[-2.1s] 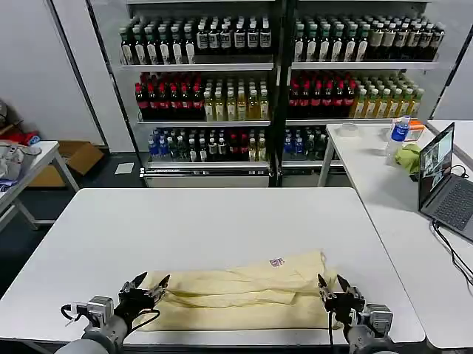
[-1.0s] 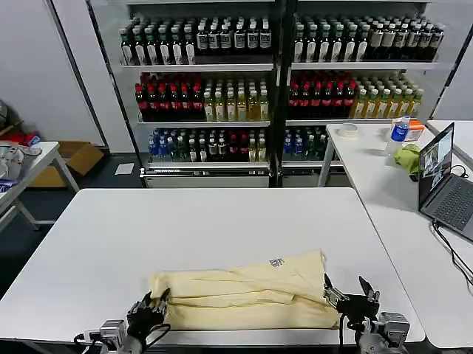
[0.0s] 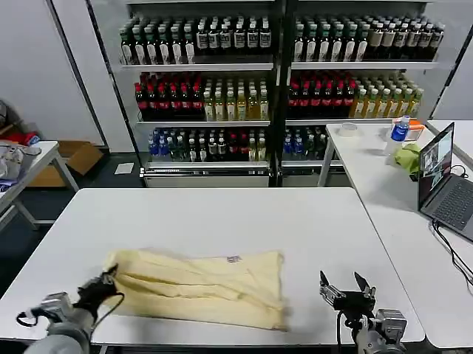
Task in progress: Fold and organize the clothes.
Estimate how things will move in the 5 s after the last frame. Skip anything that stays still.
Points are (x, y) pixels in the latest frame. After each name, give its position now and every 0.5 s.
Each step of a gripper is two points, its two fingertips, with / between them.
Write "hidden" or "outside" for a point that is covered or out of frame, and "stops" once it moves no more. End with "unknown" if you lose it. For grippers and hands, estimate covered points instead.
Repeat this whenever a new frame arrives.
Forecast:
pale yellow shirt: (198, 288) (195, 287) (205, 287) (215, 287) (223, 288) (222, 288) (223, 288) (223, 289) (225, 289) (216, 287) (168, 272)
robot's left gripper: (120, 268)/(120, 268) (123, 259)/(123, 259) (175, 256)/(175, 256) (203, 267)/(221, 257) (227, 264)/(245, 255) (210, 265)/(229, 257) (170, 272)/(192, 264) (172, 283)/(193, 275) (192, 280)/(194, 279) (192, 278)/(192, 278) (186, 268)/(186, 268)
robot's right gripper: (319, 270)/(349, 271) (316, 268)/(344, 268) (313, 265)/(341, 264) (310, 260)/(338, 259) (309, 258)/(337, 257) (306, 258)/(333, 257) (306, 257)/(334, 257) (309, 259)/(337, 258) (310, 261)/(338, 261) (310, 262)/(339, 262) (307, 260)/(335, 259)

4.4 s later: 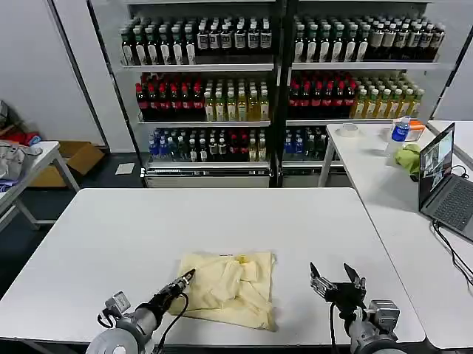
pale yellow shirt: (225, 290) (178, 275) (130, 260) (98, 250) (132, 258) (169, 257) (208, 262) (222, 263) (233, 264) stops
robot's left gripper: (192, 279)/(192, 278) (189, 271)/(190, 271) (142, 252)/(143, 251) (76, 217)/(77, 217) (122, 235)/(123, 235) (190, 247)/(191, 247) (242, 251)/(243, 251) (260, 248)/(284, 250) (227, 235)/(251, 233) (156, 232)/(182, 230) (136, 235)/(165, 234)
robot's right gripper: (310, 262)/(338, 262) (308, 260)/(336, 260) (304, 254)/(331, 253) (304, 249)/(332, 249) (310, 251)/(338, 251) (317, 254)/(346, 255) (322, 253)/(352, 254) (325, 247)/(355, 248) (315, 241)/(344, 240) (310, 232)/(339, 231) (314, 230)/(344, 229)

